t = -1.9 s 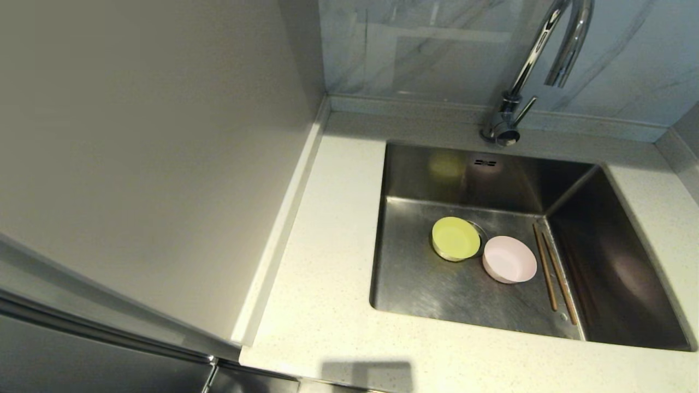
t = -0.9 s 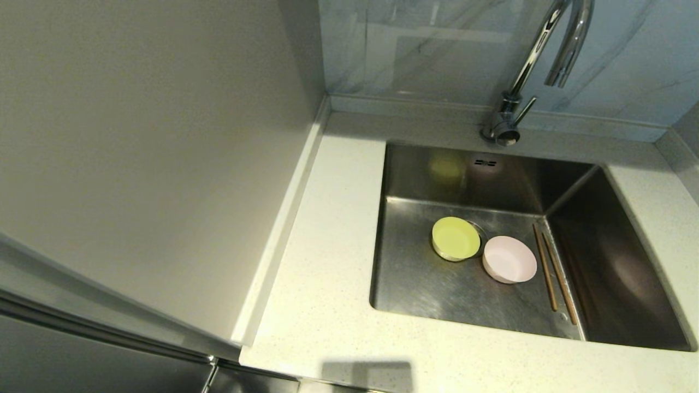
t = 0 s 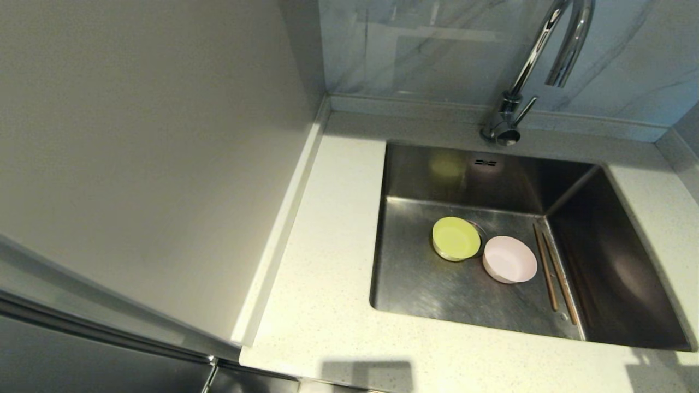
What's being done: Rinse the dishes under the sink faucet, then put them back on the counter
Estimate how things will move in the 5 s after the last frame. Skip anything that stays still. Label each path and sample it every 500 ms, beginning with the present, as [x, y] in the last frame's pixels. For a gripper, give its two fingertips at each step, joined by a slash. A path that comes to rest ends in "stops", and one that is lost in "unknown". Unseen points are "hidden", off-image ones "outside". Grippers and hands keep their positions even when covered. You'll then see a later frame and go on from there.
robot's right gripper: outside outside outside outside [644, 251]/[646, 251] [616, 257]/[652, 253] [573, 253]/[619, 244] [537, 252]/[580, 238] [523, 261]/[566, 251] [514, 259]/[556, 251] [513, 259]/[553, 252]

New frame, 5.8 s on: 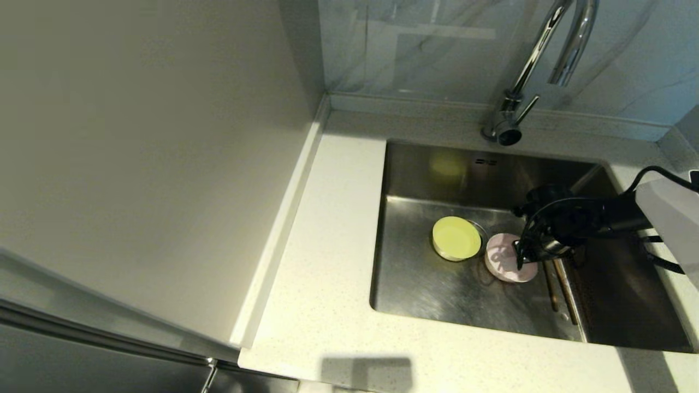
pink bowl: [511, 258] [521, 249] [542, 238] [565, 216] [596, 175] [626, 134] [657, 97] [678, 76] [678, 83] [673, 136] [680, 194]
robot's right gripper: [530, 261]/[532, 260] [544, 251]/[545, 251] [568, 241]/[569, 241] [593, 215]/[595, 215] [618, 154]/[619, 154] [658, 133]/[659, 133] outside outside outside outside outside

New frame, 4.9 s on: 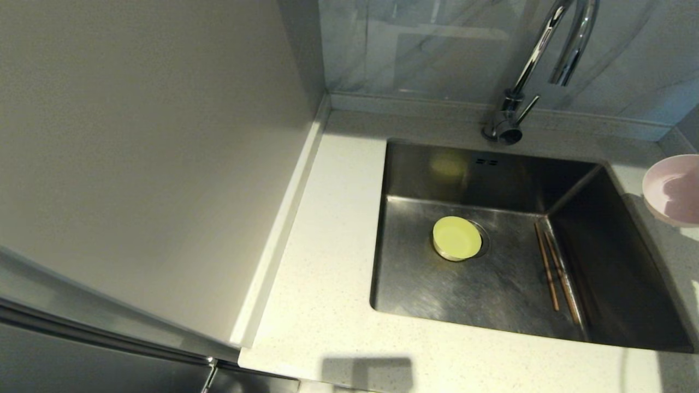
robot's right gripper: outside outside outside outside outside outside [692, 192]/outside [693, 178]/outside outside outside [682, 219]/outside

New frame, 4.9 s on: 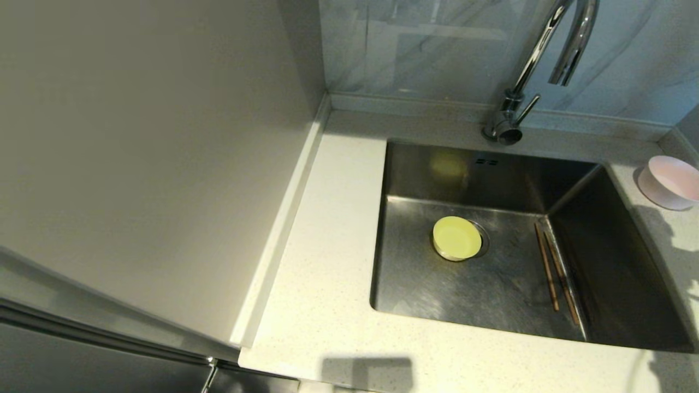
yellow bowl: [457, 239] [457, 239] [457, 239] [457, 239] [457, 239] [457, 239] [457, 239] [457, 238] [471, 229] [488, 220] [526, 214]
robot's right gripper: outside [601, 212]/[670, 215] [524, 229]/[575, 232] [492, 237]/[536, 242] [474, 241]/[516, 244] [467, 238]/[507, 241] [463, 241]/[500, 243] [475, 242]/[485, 243] [484, 237]/[485, 237] [512, 218]/[513, 218] [554, 209]/[556, 208]

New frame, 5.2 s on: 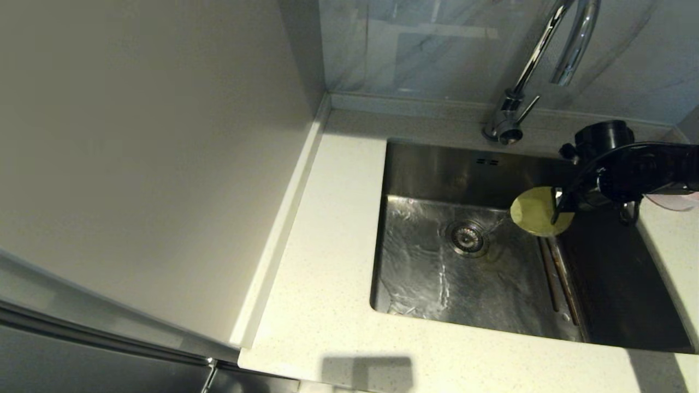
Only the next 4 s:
yellow bowl: [542, 212] [565, 192] [584, 172] [613, 147] [641, 107] [645, 103] [658, 102] [685, 167] [692, 230]
robot's right gripper: [571, 208]/[572, 208] [595, 188]/[597, 188] [613, 166]/[615, 166] [649, 143]/[651, 143] [685, 103]/[687, 102] [685, 101]/[687, 100] [698, 96]/outside outside outside

